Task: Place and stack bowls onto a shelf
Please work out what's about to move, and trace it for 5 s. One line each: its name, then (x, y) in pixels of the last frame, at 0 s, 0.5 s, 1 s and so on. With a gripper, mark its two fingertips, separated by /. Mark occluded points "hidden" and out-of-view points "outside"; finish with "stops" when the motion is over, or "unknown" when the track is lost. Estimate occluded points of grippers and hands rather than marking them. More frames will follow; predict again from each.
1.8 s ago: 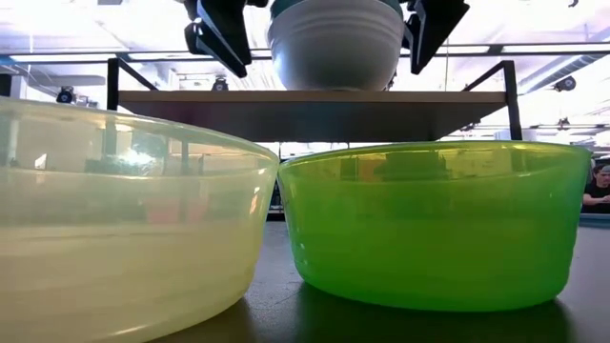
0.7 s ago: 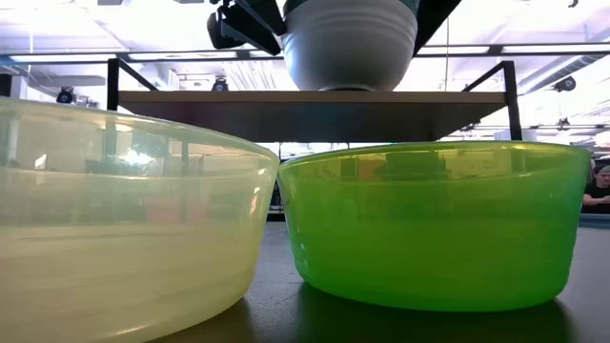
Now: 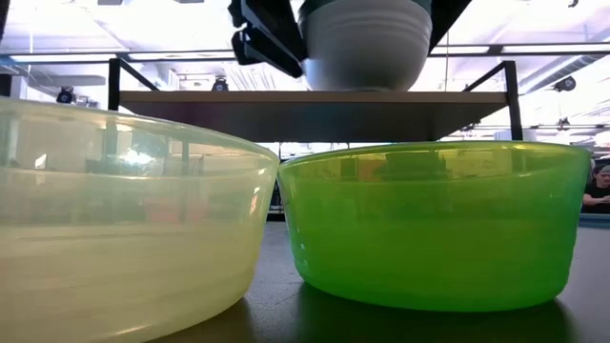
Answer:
white ribbed bowl: (365, 48) (379, 57) (386, 65) stops
teal bowl: (365, 32) (379, 43) (386, 51) (386, 54) stops
left gripper: (299, 77)/(307, 60) (316, 84)/(324, 69) (329, 93)/(336, 81) (327, 93)/(335, 82) (295, 91)/(302, 82) (277, 83)/(283, 75) (249, 62)/(254, 52) (241, 38)/(245, 32) (233, 19)/(237, 14) stops
right gripper: (422, 59)/(416, 43) (438, 67)/(429, 52) (444, 74)/(436, 61) (442, 79)/(434, 66) (445, 79)/(440, 69) (479, 71)/(476, 59) (537, 45)/(530, 33) outside outside outside outside

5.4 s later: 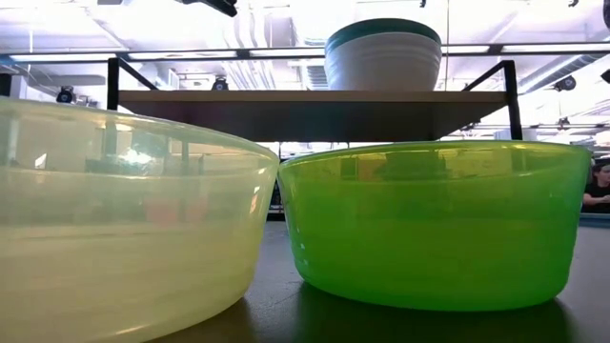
grey-blue bowl: hidden hidden hidden hidden (383, 18) (394, 25) (396, 45) (396, 50) stops
left gripper: (234, 17)/(236, 12) (233, 17)/(236, 12) (231, 18)/(233, 12) (226, 22)/(229, 10) (220, 25)/(223, 11) (212, 29)/(216, 15) (208, 30)/(211, 15) (189, 34)/(190, 19) outside outside outside
right gripper: outside outside outside outside (409, 11)/(407, 4) (418, 15)/(416, 7) (415, 30)/(411, 23) (403, 25)/(392, 18) outside outside outside

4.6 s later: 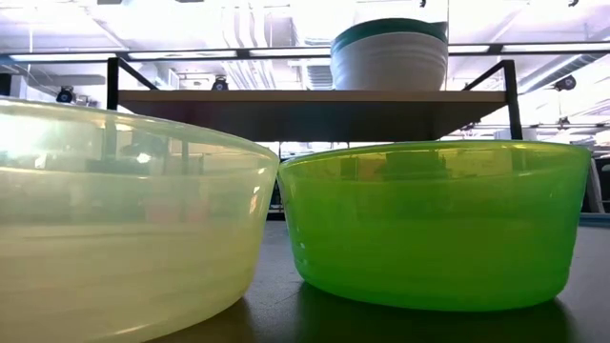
red bowl: hidden hidden hidden (2, 11) (83, 6) (184, 23) (243, 58) (265, 77) (280, 70) (294, 66) (306, 68)
left gripper: outside outside outside outside outside outside (218, 57)/(222, 53) (240, 77)/(244, 73) (254, 73)/(258, 69) (265, 70)/(269, 65) (272, 63)/(280, 57)
right gripper: outside outside outside outside outside outside outside (318, 35)/(306, 26) (320, 47)/(308, 42) (324, 52)/(317, 48) (334, 54)/(329, 50)

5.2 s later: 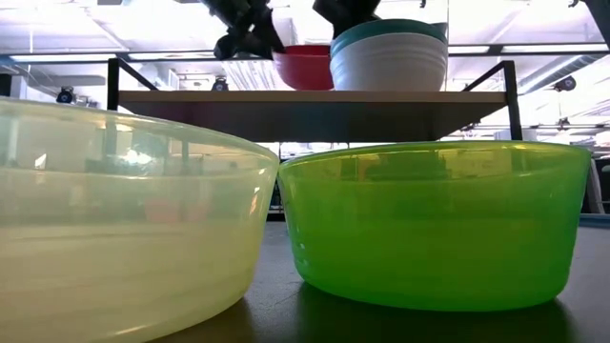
red bowl: (311, 69) (314, 69) (326, 62) (338, 26) (350, 2) (363, 5) (376, 13) (387, 18) (390, 33) (390, 46) (390, 46)
left gripper: (274, 60)/(285, 52) (287, 47)/(296, 35) (279, 45)/(289, 35) (265, 57)/(276, 50) (256, 67)/(268, 61) (255, 68)/(266, 63) (254, 71)/(264, 65) (254, 71)/(264, 65) (251, 72)/(262, 67) (246, 76)/(256, 72) (177, 107)/(193, 105)
right gripper: (339, 54)/(335, 51) (343, 55)/(338, 52) (354, 47)/(349, 44) outside outside outside outside outside outside (390, 20)/(375, 16) (386, 21)/(370, 17)

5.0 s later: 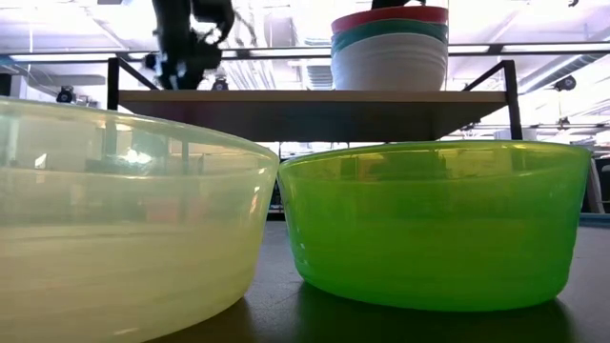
translucent pink bowl: (176, 210) (176, 210) (176, 210) (178, 203) (179, 196) (213, 141) (246, 85) (244, 82) (237, 80) stops
left gripper: (177, 107)/(193, 105) (152, 176)/(173, 176) (148, 201)/(167, 201) (152, 195)/(163, 195) (155, 189)/(160, 189) (186, 136)/(192, 135) (217, 84)/(223, 81) (214, 82)/(222, 79) (209, 81)/(229, 80) (226, 83)/(250, 82) (254, 128)/(276, 125)

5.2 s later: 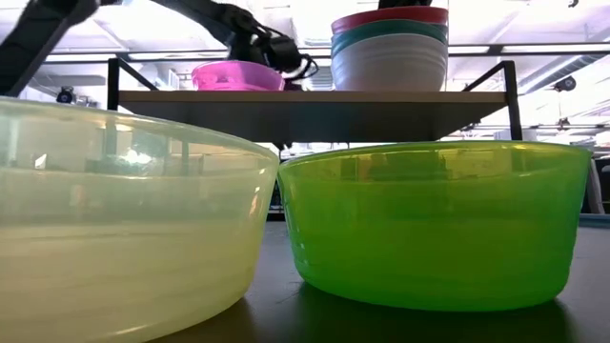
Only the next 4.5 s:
translucent blue bowl: (381, 227) (381, 227) (381, 227) (372, 227) (329, 213) (303, 147) (277, 81) (256, 45) (241, 56) (232, 64)
left gripper: (268, 151)/(289, 148) (273, 197)/(299, 194) (279, 219)/(305, 215) (291, 224)/(304, 221) (289, 208)/(296, 206) (272, 143)/(279, 141) (255, 79)/(262, 75) (239, 44)/(246, 40) (224, 53)/(231, 51) (214, 61)/(223, 59)
right gripper: (393, 23)/(377, 19) (400, 27)/(385, 23) (401, 27)/(386, 23) (401, 27)/(386, 23) (401, 27)/(386, 23) (404, 27)/(389, 23) stops

